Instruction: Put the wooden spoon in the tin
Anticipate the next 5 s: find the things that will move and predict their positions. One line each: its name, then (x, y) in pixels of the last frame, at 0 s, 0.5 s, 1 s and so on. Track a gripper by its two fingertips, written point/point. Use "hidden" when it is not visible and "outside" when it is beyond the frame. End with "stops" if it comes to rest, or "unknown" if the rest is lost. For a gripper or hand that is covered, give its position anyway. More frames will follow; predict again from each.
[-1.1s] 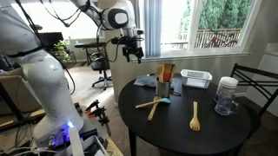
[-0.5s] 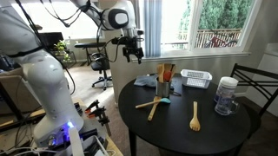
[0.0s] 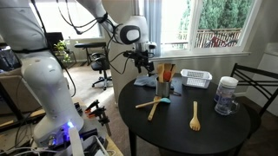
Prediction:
robot gripper: (140, 73)/(150, 76) (146, 79)/(154, 85) (149, 86)/(157, 93) (151, 90)/(159, 96) (150, 91)/(157, 98) (150, 95)/(155, 101) (152, 97)/(155, 102) (154, 99)/(156, 102) (156, 101)/(157, 103) (156, 99)/(157, 101) (159, 98)/(160, 100)

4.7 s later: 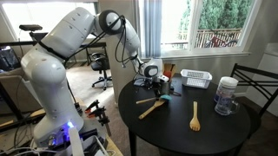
wooden-handled spoon with teal head: (155, 99) (159, 100) (164, 91) (167, 82) (168, 75) (168, 69) (168, 67) (168, 68) (167, 69) (168, 72) (169, 75)
robot gripper: (157, 98)/(158, 100) (161, 99)/(161, 101) (165, 90)/(166, 92) (168, 81)/(170, 83) (168, 74)/(170, 76) (169, 67)/(171, 69) (168, 65)/(170, 66) (167, 67)/(169, 68) (166, 68)/(168, 70) (164, 70)/(165, 72) (162, 73)/(162, 74)

